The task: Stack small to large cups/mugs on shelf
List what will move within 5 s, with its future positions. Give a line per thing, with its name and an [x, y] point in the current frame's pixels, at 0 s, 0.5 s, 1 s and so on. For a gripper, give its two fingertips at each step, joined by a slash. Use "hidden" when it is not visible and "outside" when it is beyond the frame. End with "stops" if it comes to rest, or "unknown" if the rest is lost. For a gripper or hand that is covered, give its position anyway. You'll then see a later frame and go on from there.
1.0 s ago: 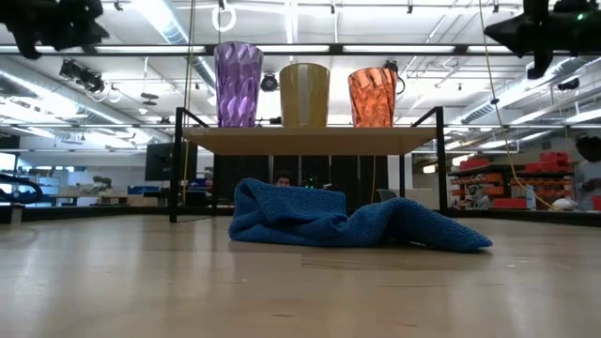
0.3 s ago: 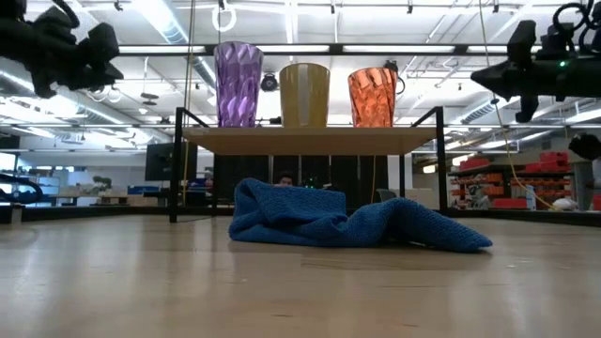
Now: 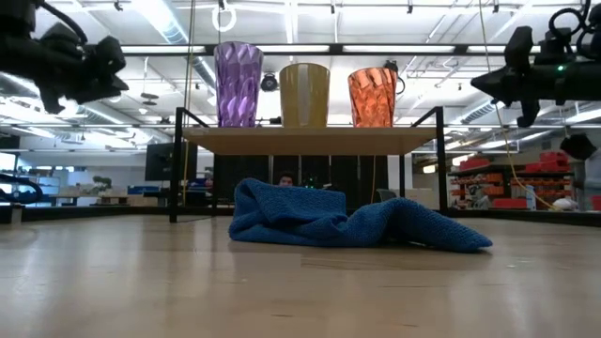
robot's left gripper: [123, 90]/[130, 86] [128, 110]/[134, 106] [128, 120]/[135, 115] stops
robot's right gripper: [471, 81]/[472, 82] [470, 104]/[470, 105] [470, 115]/[471, 116] [469, 126]/[470, 126] stops

